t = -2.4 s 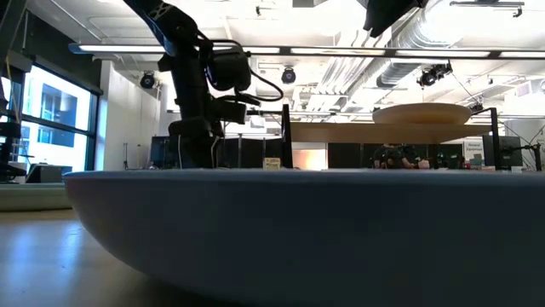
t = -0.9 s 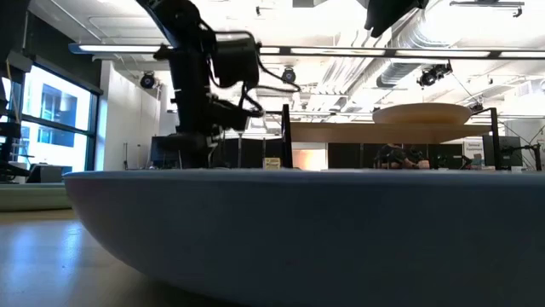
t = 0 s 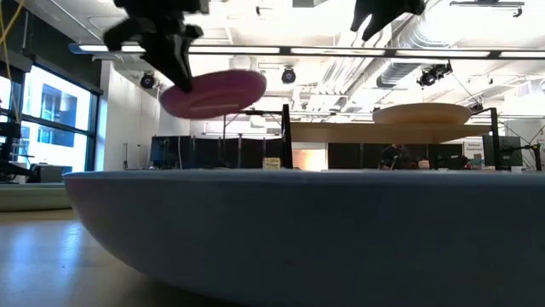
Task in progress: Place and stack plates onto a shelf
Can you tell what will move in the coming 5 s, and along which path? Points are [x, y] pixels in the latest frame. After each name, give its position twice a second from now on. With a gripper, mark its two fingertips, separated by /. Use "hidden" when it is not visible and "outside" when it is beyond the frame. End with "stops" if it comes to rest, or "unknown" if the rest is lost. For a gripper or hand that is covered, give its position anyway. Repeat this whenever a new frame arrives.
purple plate: [213, 94] [227, 76] [252, 51] [263, 64] [266, 70] [267, 71] [268, 73] [282, 68] [331, 68] [377, 69] [400, 71]
robot's left gripper: [191, 91]/[191, 91] [190, 79]/[190, 79] [204, 65]/[204, 65] [212, 81]/[212, 81] [214, 83]/[214, 83] [214, 84]/[214, 84] [217, 81]/[213, 84] [215, 73]/[207, 81] [204, 51]/[198, 57] [199, 52]/[192, 59] [202, 60]/[198, 66]
robot's right gripper: [353, 34]/[363, 41] [321, 27]/[331, 39] [311, 24]/[321, 36] [308, 45]/[318, 55] [308, 66]/[318, 75] [311, 71]/[313, 73] [313, 72]/[313, 72] [328, 71]/[328, 71] [370, 62]/[370, 62] [416, 57]/[416, 57] [441, 59]/[441, 59]

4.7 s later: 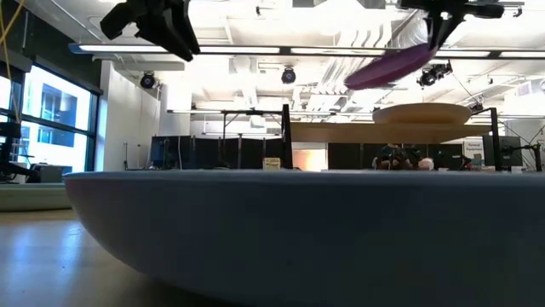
purple plate: [392, 67] [406, 74] [409, 84] [409, 84] [412, 87] [404, 91] [406, 92] [413, 93] [417, 94] [417, 107] [416, 110]
robot's left gripper: [199, 54]/[193, 60] [202, 64]/[198, 70] [200, 69]/[198, 75] [200, 69]/[197, 75] [200, 69]/[197, 75] [200, 69]/[197, 75] [200, 69]/[197, 75] [200, 69]/[197, 75] [200, 69]/[197, 75] [200, 69]/[197, 75] [194, 80]/[191, 84]
robot's right gripper: [431, 56]/[431, 56] [444, 60]/[444, 60] [445, 67]/[445, 67] [444, 69]/[444, 69] [449, 69]/[449, 69] [441, 78]/[441, 78] [445, 74]/[445, 74] [449, 76]/[449, 76] [446, 78]/[448, 78] [444, 78]/[450, 77] [426, 70]/[432, 71]

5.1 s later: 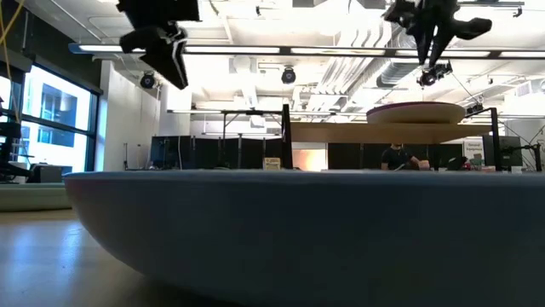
blue plate: [341, 232] [341, 232] [341, 232] [341, 232] [341, 232] [339, 232] [332, 233] [350, 232] [393, 227] [416, 226] [421, 229]
robot's left gripper: [187, 87]/[184, 90] [149, 115]/[144, 116] [126, 105]/[119, 103] [100, 96]/[90, 91] [92, 92]/[81, 87] stops
robot's right gripper: [423, 66]/[429, 67] [416, 29]/[422, 33] [425, 44]/[432, 48] [395, 104]/[404, 108] [400, 150]/[408, 152] [420, 180]/[428, 181] [441, 207]/[450, 207] [447, 207]/[453, 207] [500, 191]/[500, 191] [492, 113]/[492, 113] [436, 124]/[444, 127]

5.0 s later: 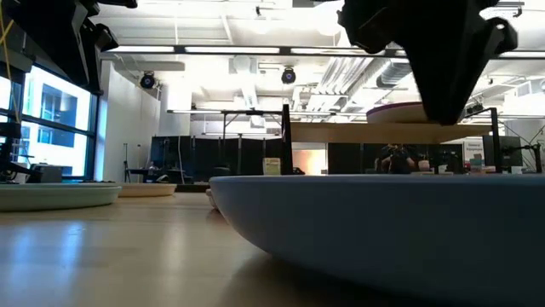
blue plate: [421, 229] [421, 229] [418, 229] [410, 228] [418, 220] [439, 185] [417, 117] [378, 42] [385, 23] [403, 31] [413, 41]
robot's left gripper: [96, 92]/[86, 87] [96, 92]/[85, 88] [96, 93]/[85, 88] [96, 92]/[85, 88] [96, 92]/[85, 88] [96, 92]/[85, 88] [96, 92]/[85, 88] [96, 92]/[85, 88] [111, 94]/[102, 91] [144, 105]/[139, 106] [167, 111]/[164, 112]
robot's right gripper: [436, 124]/[444, 127] [441, 178]/[455, 177] [453, 217]/[466, 211] [487, 213]/[488, 213] [489, 173]/[489, 173] [480, 122]/[480, 122] [459, 66]/[459, 66] [423, 24]/[423, 24] [431, 13]/[431, 13] [454, 21]/[454, 21] [464, 31]/[464, 31]

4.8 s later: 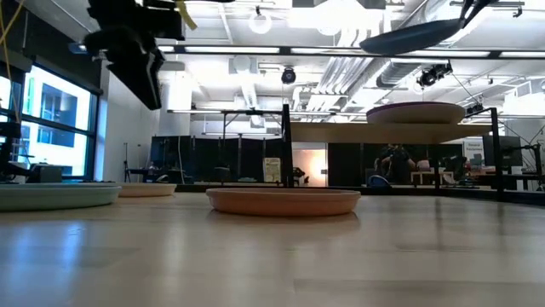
blue plate: [412, 38] [414, 47] [411, 65] [408, 85] [409, 95] [409, 98] [410, 104] stops
robot's left gripper: [160, 109]/[156, 110] [167, 114]/[165, 115] [167, 115]/[165, 116] [169, 115]/[167, 116] [171, 116]/[170, 117] [172, 117]/[171, 118] [173, 117]/[172, 118] [171, 118]/[170, 119] [144, 125]/[143, 124] [115, 118]/[109, 115] [63, 92]/[43, 82]
robot's right gripper: [460, 28]/[460, 28] [464, 36]/[464, 36] [450, 53]/[450, 53] [448, 70]/[448, 70] [450, 80]/[450, 80] [448, 88]/[448, 88] [446, 89]/[454, 89] [430, 84]/[439, 85] [413, 69]/[421, 71] [399, 48]/[408, 52] [406, 29]/[416, 34]

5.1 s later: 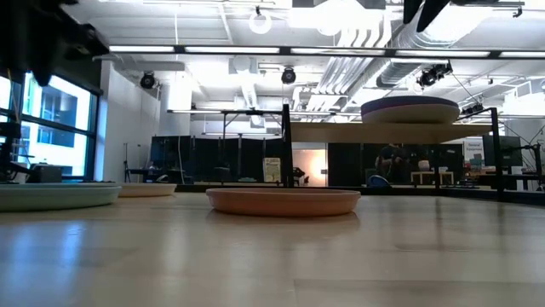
pink plate: hidden hidden hidden hidden hidden [9, 125] [52, 133] [121, 129] [192, 107] [210, 92] [221, 88]
robot's left gripper: [41, 87]/[14, 75] outside outside outside outside outside [87, 113]/[87, 113] [152, 113]/[152, 113] [192, 85]/[192, 85] [202, 73]/[202, 73] [209, 68]/[209, 68]
robot's right gripper: [408, 26]/[418, 32] [404, 32]/[415, 38] [398, 35]/[408, 42] [396, 34]/[406, 41] [394, 35]/[404, 42] [394, 34]/[406, 42] [382, 34]/[400, 46] [321, 16]/[336, 31] [275, 54]/[289, 64] [266, 61]/[281, 68] [268, 75]/[278, 80]

